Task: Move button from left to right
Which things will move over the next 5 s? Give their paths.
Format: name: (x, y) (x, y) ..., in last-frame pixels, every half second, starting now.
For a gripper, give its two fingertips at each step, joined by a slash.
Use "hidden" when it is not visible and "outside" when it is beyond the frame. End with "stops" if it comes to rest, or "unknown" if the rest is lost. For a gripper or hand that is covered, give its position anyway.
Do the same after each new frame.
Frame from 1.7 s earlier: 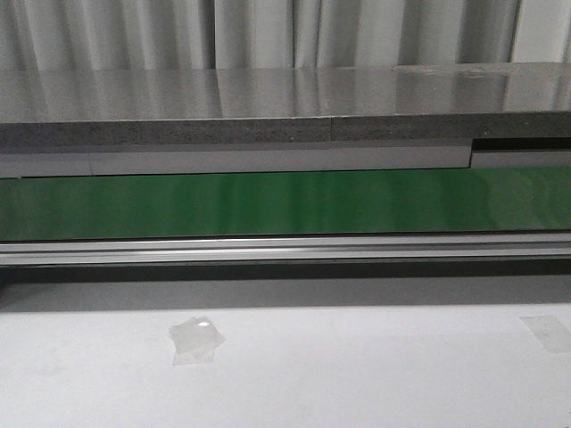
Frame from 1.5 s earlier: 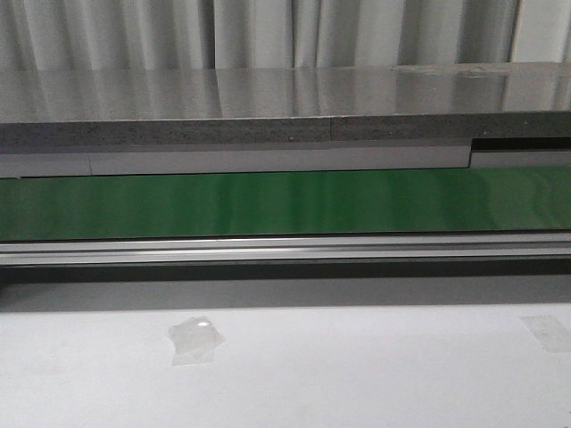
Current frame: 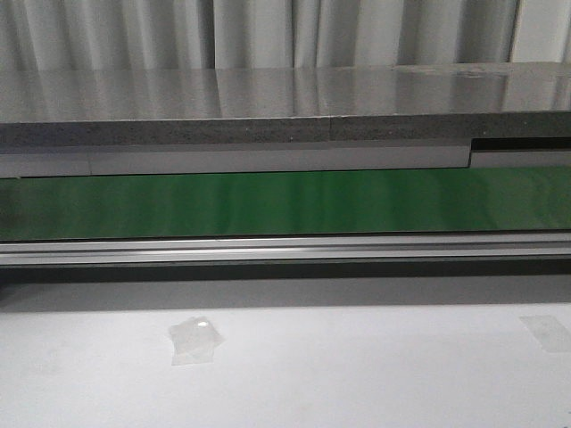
black push button with yellow cap: hidden hidden hidden (35, 197) (78, 197) (121, 196) (161, 195) (202, 194) (236, 193) (276, 193) (316, 192)

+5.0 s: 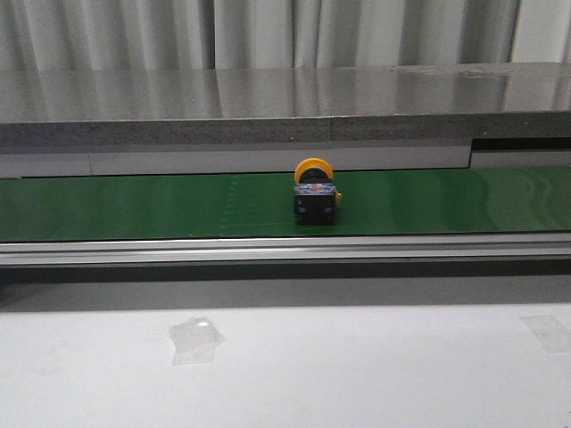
black push button with yellow cap: (316, 192) (355, 191) (394, 190) (435, 189) (461, 188) (478, 136) hidden hidden hidden hidden hidden
robot's right gripper: outside (482, 90)/(556, 100) (421, 135)/(484, 140) (418, 146)/(480, 149) (445, 194)/(486, 192) (467, 143)/(503, 139) outside outside outside outside outside

